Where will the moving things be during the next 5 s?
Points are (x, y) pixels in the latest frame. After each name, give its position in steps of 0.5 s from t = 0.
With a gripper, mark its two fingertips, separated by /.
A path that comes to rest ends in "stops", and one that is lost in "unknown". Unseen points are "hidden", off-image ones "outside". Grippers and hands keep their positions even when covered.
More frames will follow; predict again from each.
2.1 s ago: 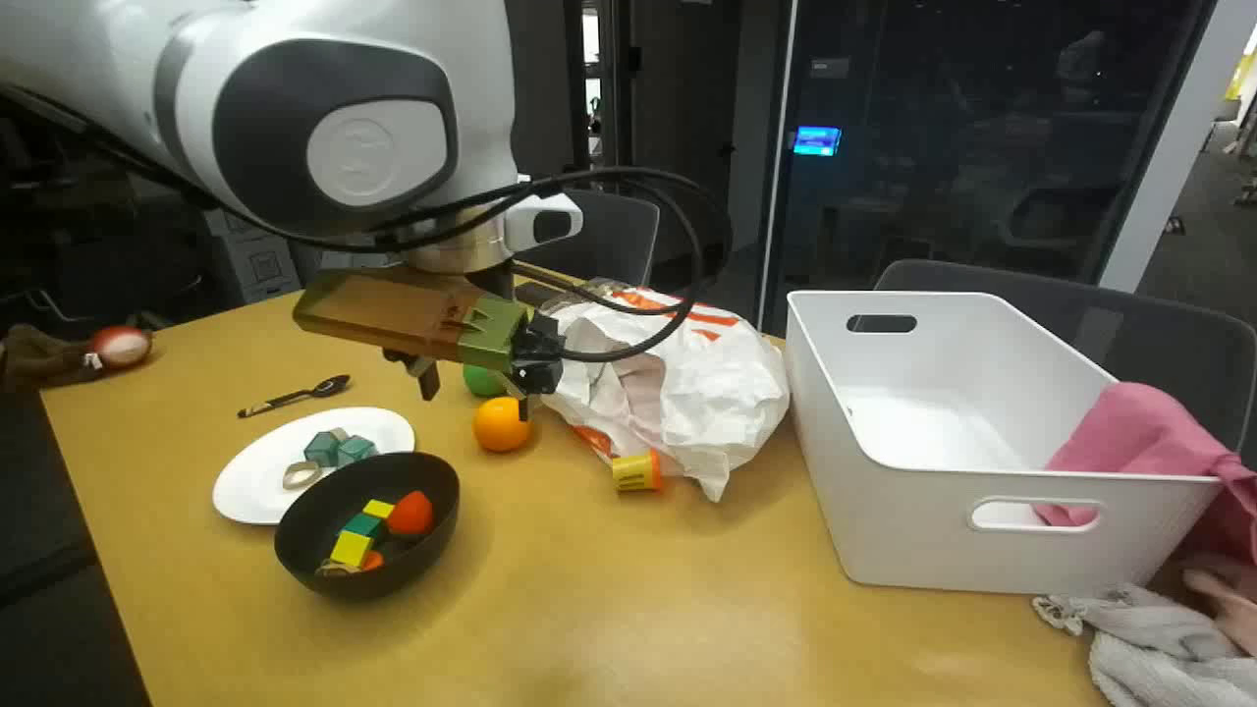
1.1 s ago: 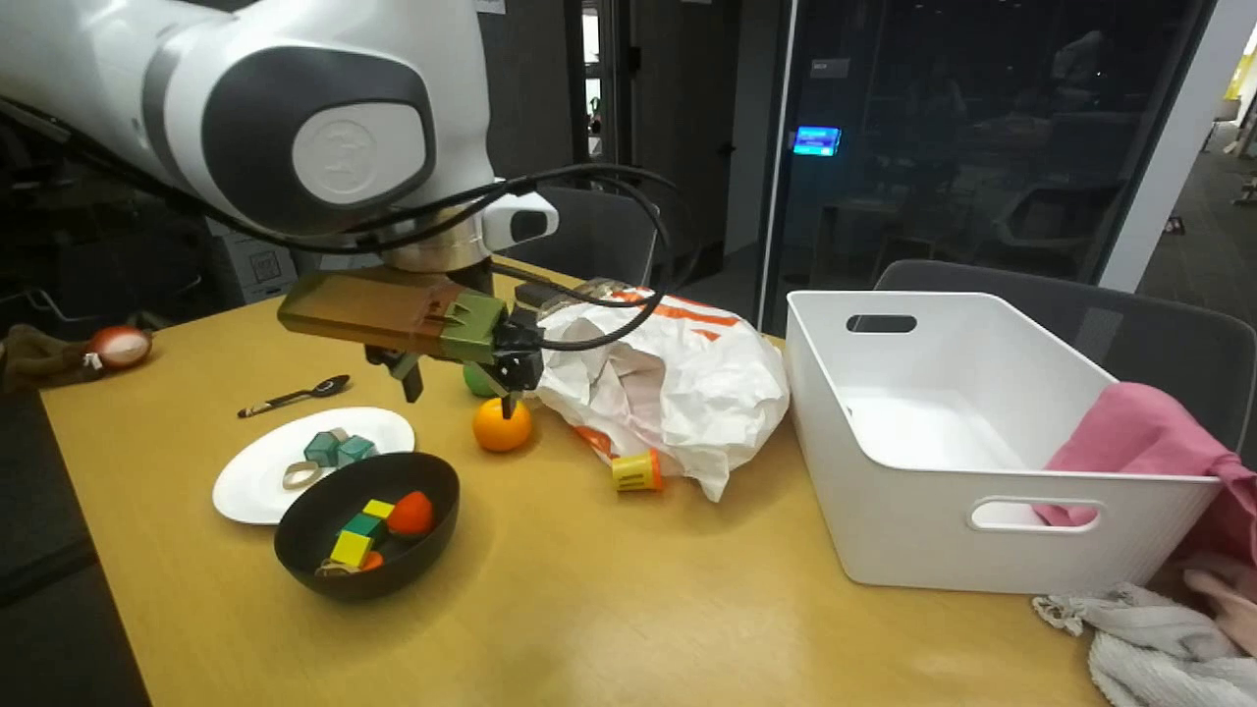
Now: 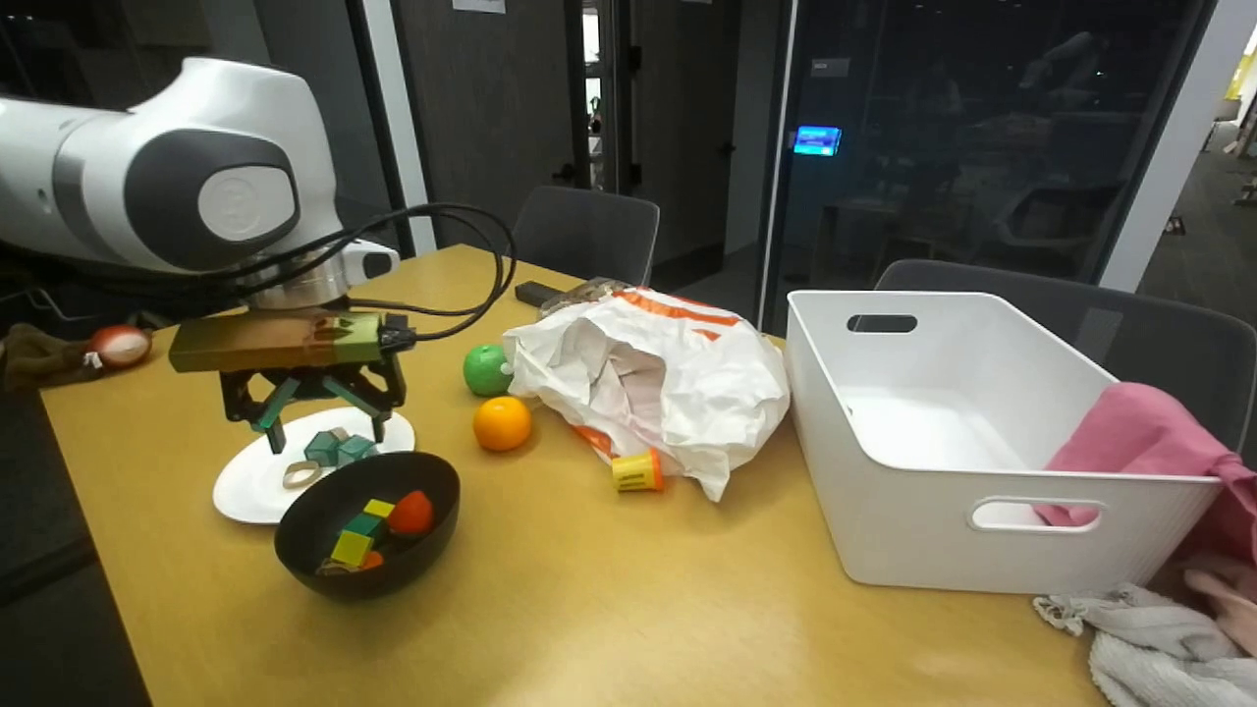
teal block with tape loop: (322, 452) (322, 452) (322, 452) (323, 449) (323, 444) (322, 442) (326, 441) (337, 430) (362, 383) (386, 335) (402, 321)
gripper: (377, 440)/(285, 450) (323, 432)/(234, 454) (336, 416)/(255, 437) (356, 443)/(280, 466) (355, 429)/(284, 456) (338, 411)/(268, 438) (356, 418)/(292, 448) (363, 431)/(318, 453) (359, 424)/(320, 443) (367, 350)/(327, 371) (459, 291)/(417, 311)

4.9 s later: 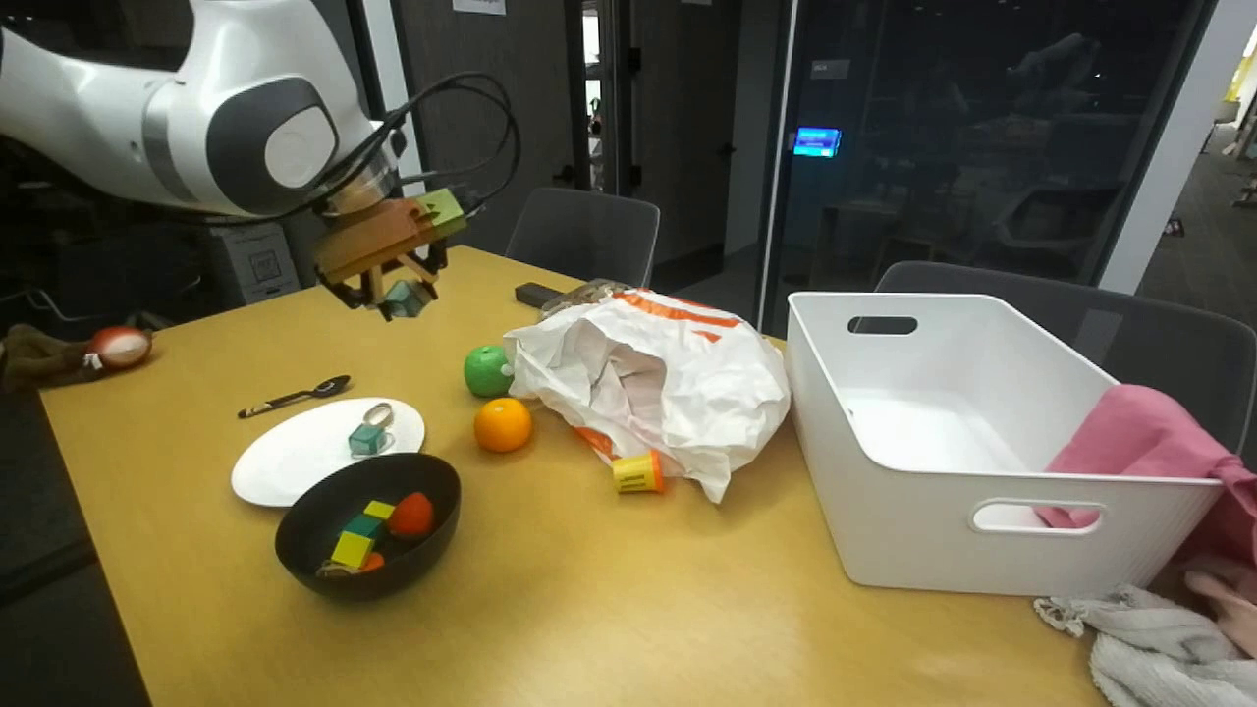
teal block with tape loop: (405, 300) (396, 379) (387, 457) (381, 513) (381, 524) (381, 536) stops
gripper: (428, 298)/(388, 317) (498, 363)/(448, 376) (426, 473)/(364, 479) (406, 526)/(344, 525) (408, 490)/(313, 483) (351, 450)/(256, 461) (340, 410)/(262, 438) (382, 416)/(314, 444) (403, 431)/(337, 459) (389, 441)/(355, 456) (380, 439)/(379, 439)

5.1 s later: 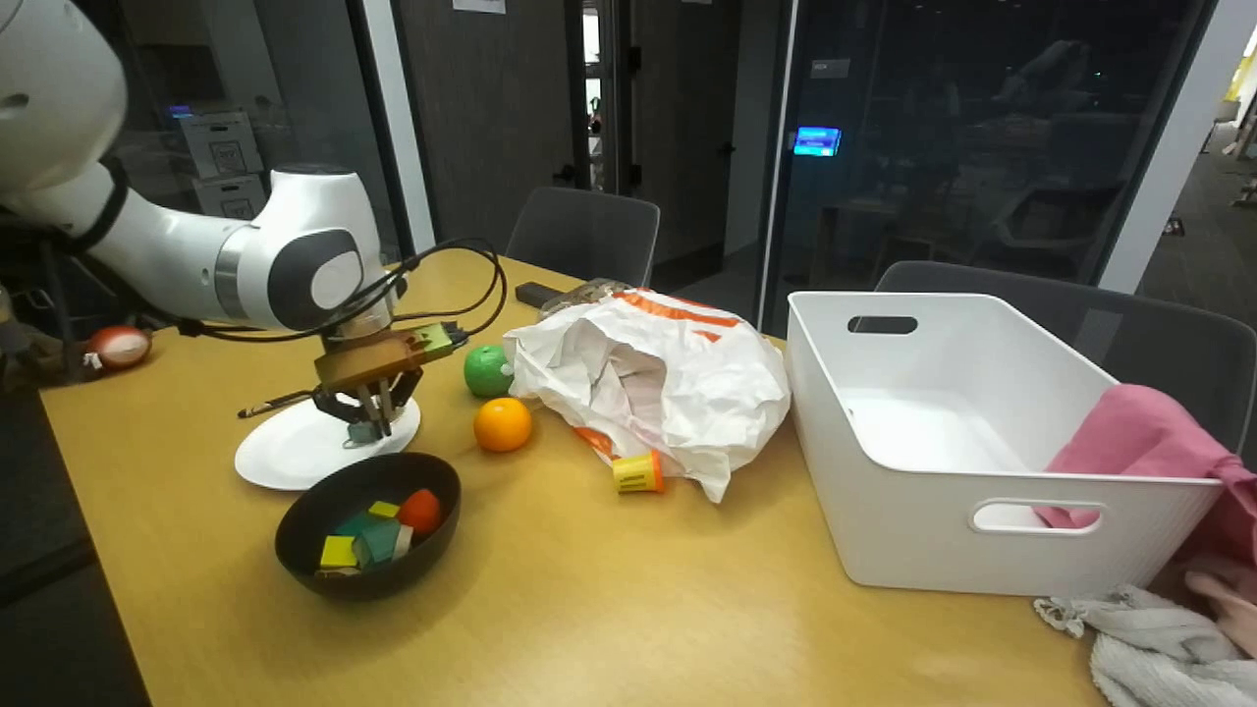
teal block with tape loop: (365, 430) (365, 428) (365, 427) (365, 424) (365, 422) (365, 422) (365, 422) (362, 413) (392, 364) (457, 352) (412, 418)
gripper: (385, 433)/(379, 435) (393, 422)/(348, 439) (373, 417)/(305, 443) (378, 416)/(313, 443) (373, 403)/(311, 432) (372, 402)/(312, 433) (381, 415)/(337, 442) (377, 409)/(347, 429) (402, 354)/(372, 376) (483, 342)/(445, 364) (448, 413)/(397, 429)

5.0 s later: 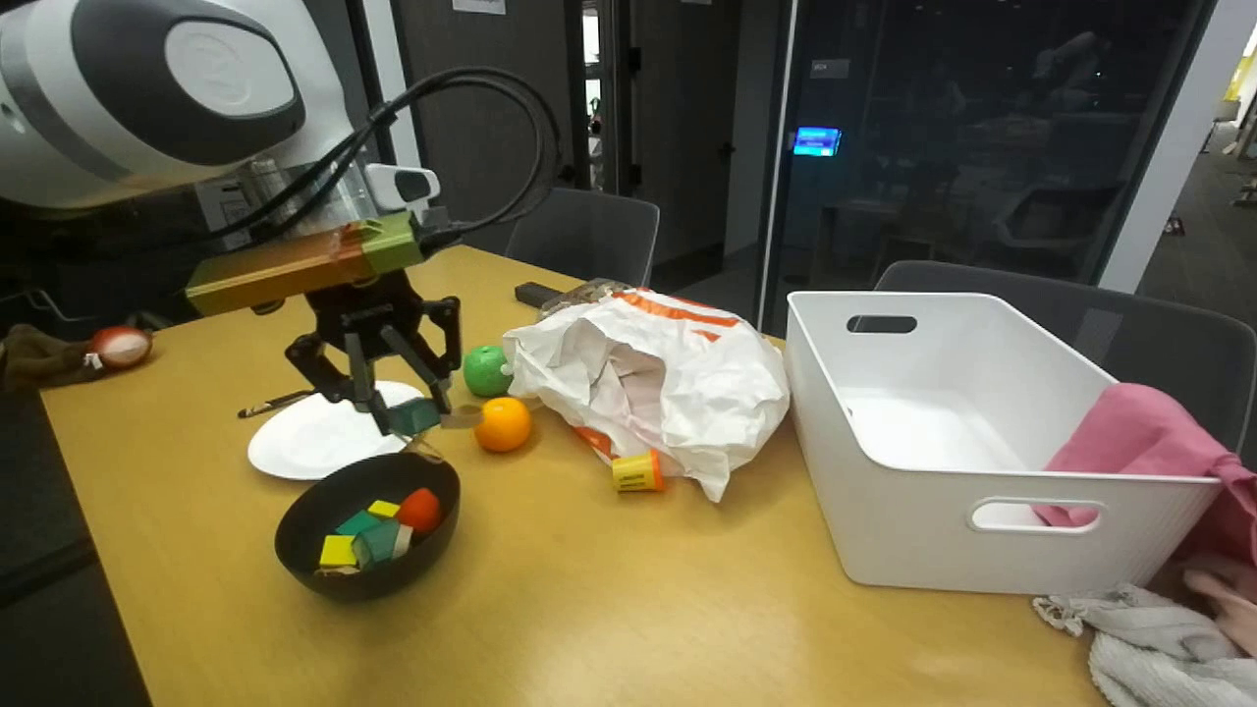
teal block with tape loop: (412, 418) (376, 484) (378, 518) (387, 529) stops
gripper: (448, 413)/(397, 429) (400, 494)/(346, 501) (409, 503)/(332, 509) (404, 472)/(312, 480) (346, 426)/(256, 445) (315, 409)/(237, 428) (314, 382)/(246, 393) (305, 386)/(239, 396) (287, 388)/(222, 393) (316, 387)/(260, 386) (335, 384)/(287, 385)

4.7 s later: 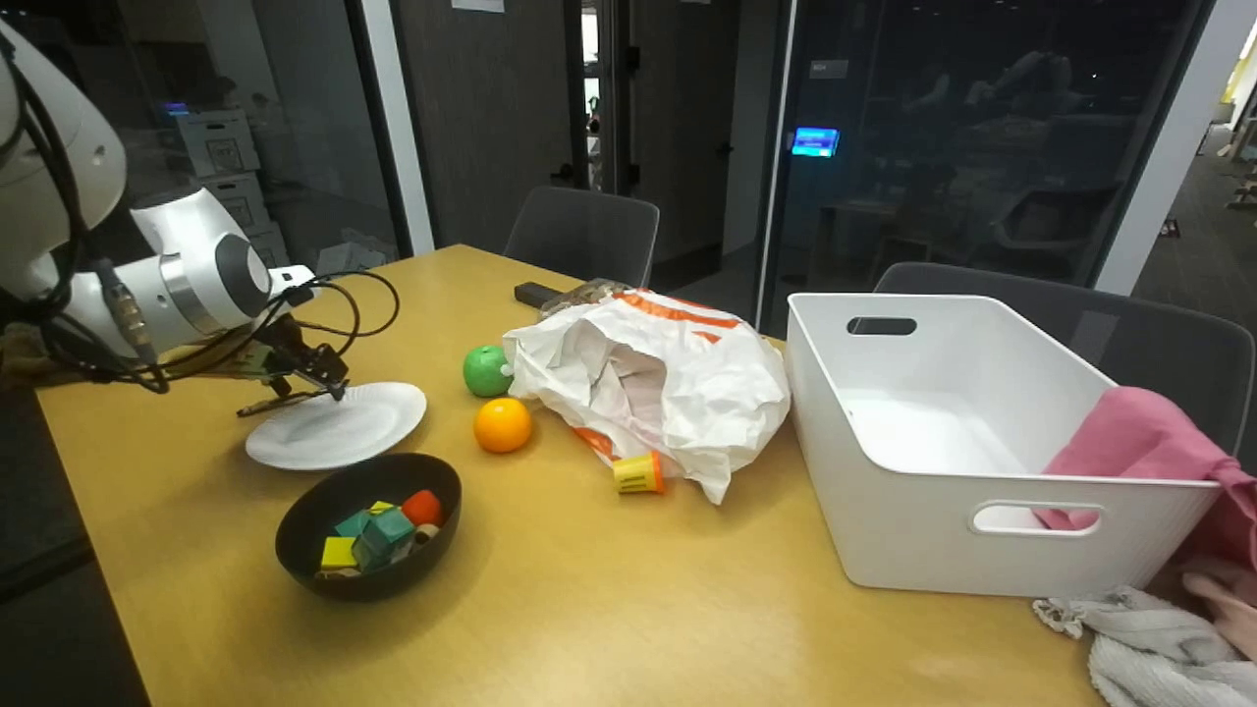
white paper plate: (336, 426) (327, 428) (326, 428) (323, 426) (304, 430) (293, 439) (293, 440) (296, 442) (302, 444) stops
gripper: (337, 393)/(287, 391) (323, 372)/(275, 376) (293, 373)/(244, 377) (260, 408)/(210, 405) (263, 402)/(210, 397) (264, 394)/(210, 389) (255, 390)/(198, 386) (268, 397)/(212, 392) (284, 397)/(229, 392) (293, 403)/(241, 398) (286, 399)/(262, 397)

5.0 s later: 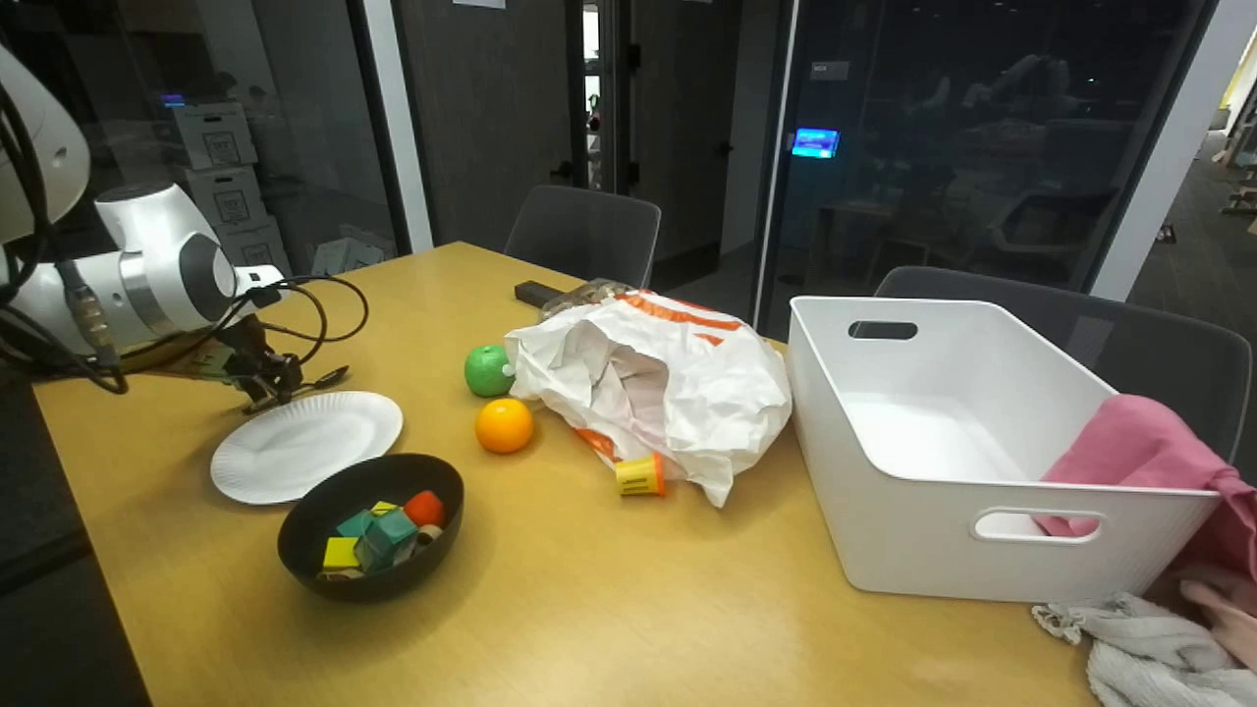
black plastic spoon: (299, 389) (275, 369) (262, 331) (284, 268) (345, 255) (361, 309) (322, 381) (323, 418) (363, 432) (404, 445) (395, 477)
gripper: (286, 399)/(262, 397) (270, 397)/(262, 396) (243, 352)/(234, 352) (279, 281)/(270, 282) (346, 260)/(337, 262) (353, 318)/(344, 324) (292, 384)/(280, 393) (290, 417)/(275, 427) (375, 400)/(361, 409) (408, 428)/(394, 436) (398, 470)/(383, 476)

